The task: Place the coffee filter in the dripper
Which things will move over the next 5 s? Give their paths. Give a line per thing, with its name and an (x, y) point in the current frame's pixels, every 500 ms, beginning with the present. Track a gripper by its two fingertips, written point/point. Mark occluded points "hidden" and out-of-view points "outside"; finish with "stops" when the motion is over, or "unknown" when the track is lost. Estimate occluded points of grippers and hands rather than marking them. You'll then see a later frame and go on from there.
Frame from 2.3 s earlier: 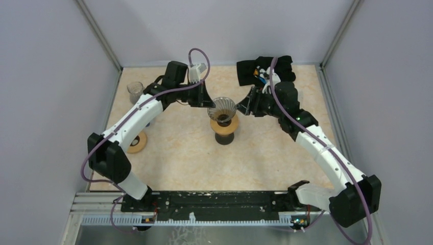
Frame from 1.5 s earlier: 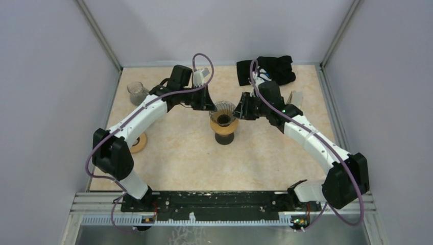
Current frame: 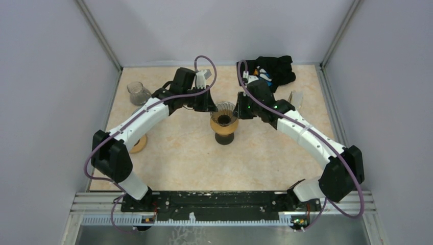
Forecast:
robot's left gripper: (218, 111)/(218, 111) (218, 112)/(218, 112) (218, 113)/(219, 113) (215, 116)/(222, 117) (211, 113)/(223, 115) (197, 105)/(213, 107) (178, 101)/(195, 103) (171, 107)/(188, 108) stops
robot's right gripper: (233, 114)/(235, 114) (233, 115)/(235, 115) (234, 115)/(235, 115) (231, 116)/(236, 116) (230, 115)/(239, 114) (244, 103)/(258, 101) (274, 100)/(289, 101) (290, 107)/(305, 111) (302, 112)/(313, 118) (301, 108)/(309, 111) (298, 107)/(304, 109)

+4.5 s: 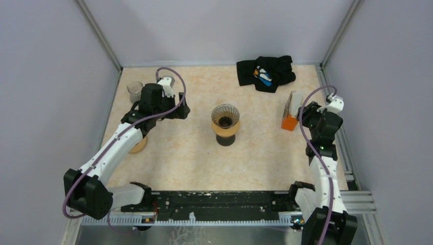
white paper coffee filter: (296, 104) (297, 103) (297, 102) (297, 102) (292, 95) (287, 89) (270, 93) (254, 98) (246, 99) (242, 99) (241, 99)
robot's left gripper: (172, 108)/(189, 110) (172, 108)/(189, 110) (172, 108)/(189, 110) (172, 108)/(189, 110) (174, 108)/(191, 110) (185, 103)/(201, 105) (202, 105)/(217, 108) (218, 105)/(234, 109) (227, 100)/(242, 105) (231, 98)/(246, 102) (229, 97)/(240, 100)
robot's right gripper: (301, 107)/(308, 111) (298, 107)/(304, 109) (299, 108)/(300, 108) (302, 102)/(302, 102) (301, 94)/(302, 94) (290, 91)/(291, 91) (271, 95)/(271, 95) (255, 101)/(256, 101) (250, 102)/(251, 102) (246, 102)/(247, 102) (244, 103)/(245, 103)

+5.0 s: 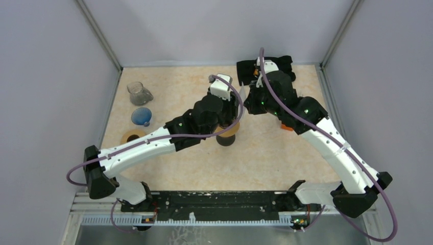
white paper coffee filter: (241, 99) (238, 100) (235, 103) (233, 106) (231, 109) (225, 107) (217, 108) (221, 106) stops
robot's left gripper: (229, 97)/(239, 100) (230, 99)/(234, 100) (231, 99)/(231, 99) (229, 102)/(229, 102) (220, 106)/(220, 106) (212, 104)/(212, 104) (216, 105)/(216, 105) (220, 103)/(220, 103) (221, 102)/(221, 102) (221, 103)/(221, 103) (215, 101)/(215, 101)
robot's right gripper: (244, 103)/(245, 103) (243, 102)/(243, 102) (243, 101)/(244, 101) (241, 101)/(243, 101) (241, 103)/(243, 103) (240, 102)/(240, 102) (232, 104)/(235, 103) (225, 97)/(234, 94) (221, 95)/(230, 94) (227, 99)/(232, 98) (231, 101)/(231, 101)

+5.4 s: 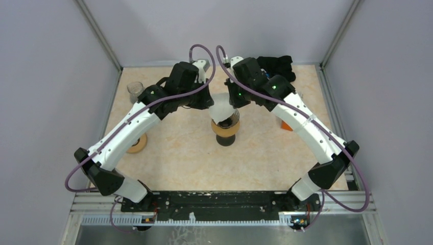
white paper coffee filter: (222, 108) (221, 108) (219, 106) (217, 104) (216, 101) (218, 101) (222, 104) (223, 108) (225, 109) (225, 112) (226, 112)
robot's left gripper: (212, 102)/(212, 102) (212, 107)/(219, 107) (214, 109)/(214, 109) (214, 106)/(214, 106) (216, 102)/(216, 102) (213, 104)/(213, 104) (214, 111)/(214, 111) (217, 114)/(217, 114) (218, 115)/(219, 115) (216, 116)/(219, 117) (214, 117)/(219, 117)
robot's right gripper: (230, 102)/(231, 102) (225, 101)/(226, 101) (226, 102)/(227, 102) (222, 106)/(228, 105) (223, 104)/(227, 103) (230, 104)/(230, 104) (234, 108)/(234, 108) (234, 110)/(234, 110) (235, 113)/(236, 113) stops

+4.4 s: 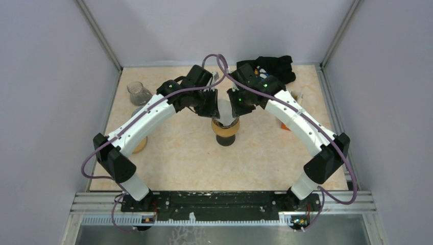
robot's left gripper: (216, 117)/(219, 117) (214, 116)/(219, 116) (212, 117)/(218, 117) (208, 112)/(217, 113) (204, 115)/(217, 116) (205, 118)/(217, 119) (206, 119)/(217, 120) (206, 119)/(217, 119) (206, 115)/(218, 115) stops
robot's right gripper: (234, 115)/(236, 115) (233, 115)/(236, 114) (233, 116)/(235, 116) (232, 114)/(238, 113) (232, 113)/(242, 109) (233, 117)/(244, 114) (234, 119)/(245, 116) (233, 120)/(244, 116) (230, 118)/(243, 114) (227, 121)/(240, 116) (226, 125)/(239, 119)

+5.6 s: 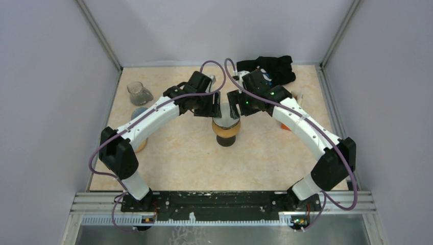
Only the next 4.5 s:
robot's left gripper: (208, 115)/(220, 116) (208, 115)/(220, 116) (207, 116)/(219, 117) (206, 118)/(218, 118) (206, 117)/(219, 118) (209, 113)/(224, 114) (211, 120)/(226, 121) (208, 123)/(223, 125) (208, 122)/(224, 124) (207, 115)/(223, 117)

